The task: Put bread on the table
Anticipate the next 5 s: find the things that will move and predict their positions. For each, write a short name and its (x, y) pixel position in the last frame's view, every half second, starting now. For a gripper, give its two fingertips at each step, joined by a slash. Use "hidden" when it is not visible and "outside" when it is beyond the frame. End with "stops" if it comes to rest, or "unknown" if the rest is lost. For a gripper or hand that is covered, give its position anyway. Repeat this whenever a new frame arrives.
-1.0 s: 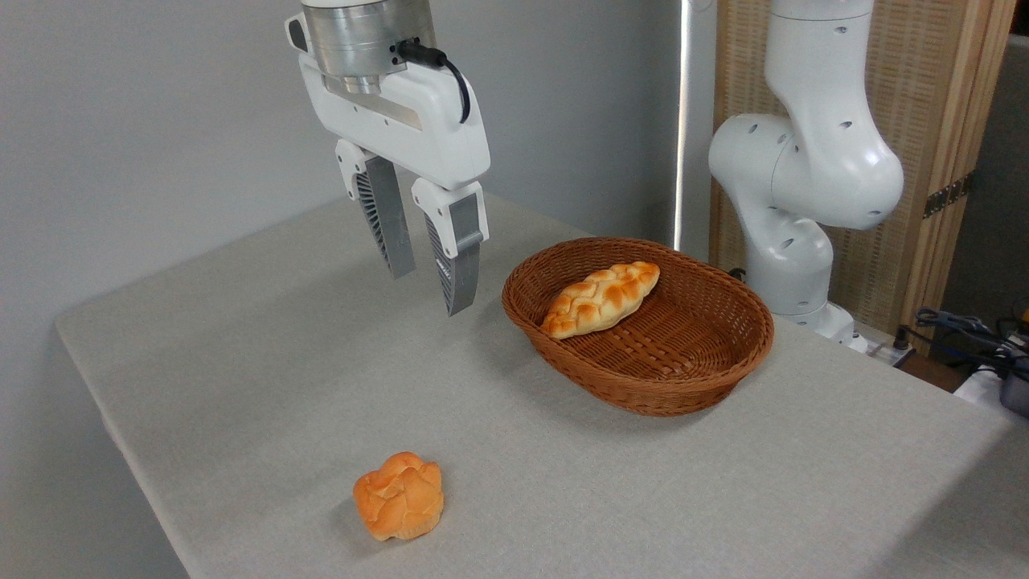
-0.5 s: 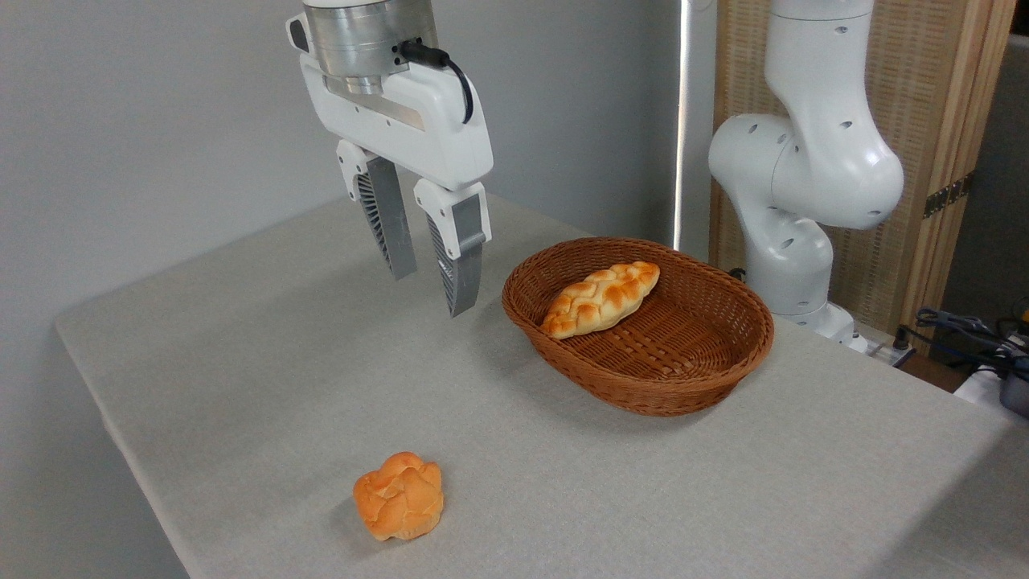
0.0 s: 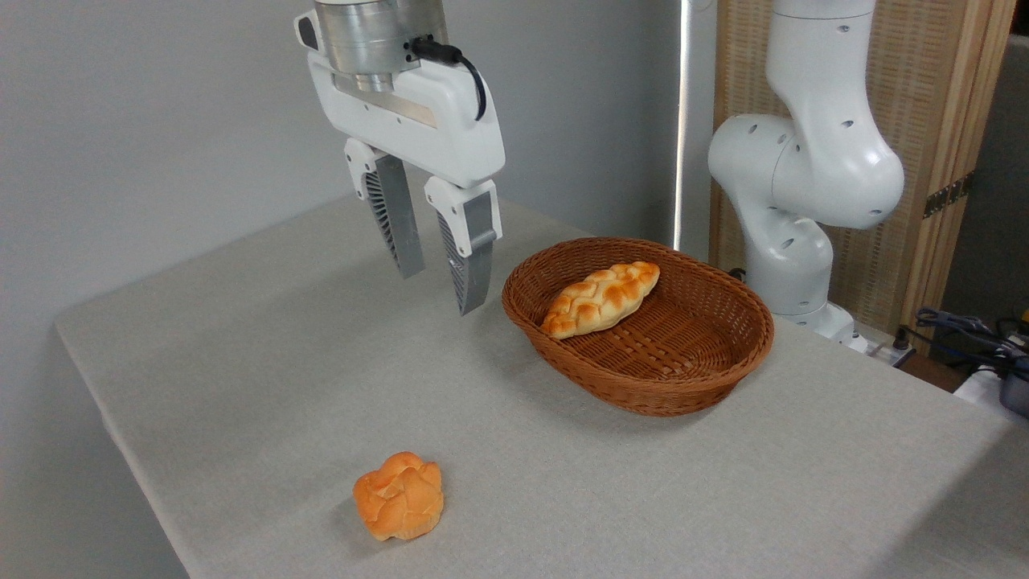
long braided bread loaf: (600, 299) (600, 299) (600, 299) (600, 299) (600, 299) (600, 299) (600, 299) (593, 272) (508, 243) (408, 319) (375, 368)
robot gripper: (412, 275)/(471, 310) (483, 255)/(539, 289) (556, 253)/(604, 288) (583, 272)/(626, 304) (587, 284)/(629, 315) (589, 290)/(628, 319) (598, 296)/(619, 314) (593, 267)/(616, 283) (511, 244)/(532, 259) (417, 317)/(432, 339) (382, 343)/(400, 376)

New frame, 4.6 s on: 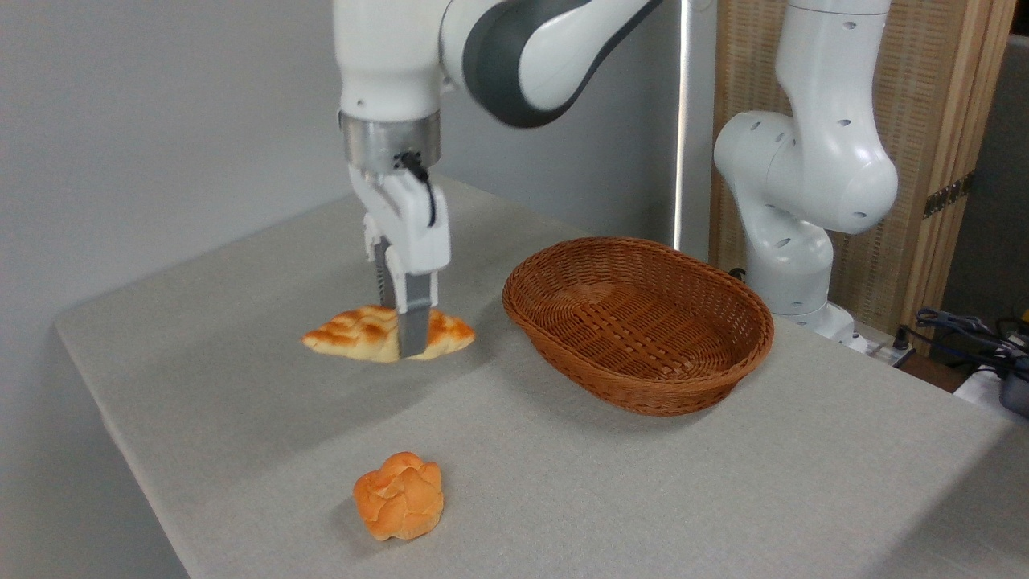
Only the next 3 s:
long braided bread loaf: (388, 335) (372, 376) (363, 402) stops
robot gripper: (399, 331)/(412, 355) (378, 346)/(397, 382) (361, 343)/(386, 385) (363, 298)/(399, 340) (381, 257)/(432, 298) (397, 257)/(455, 296) (392, 256)/(447, 296)

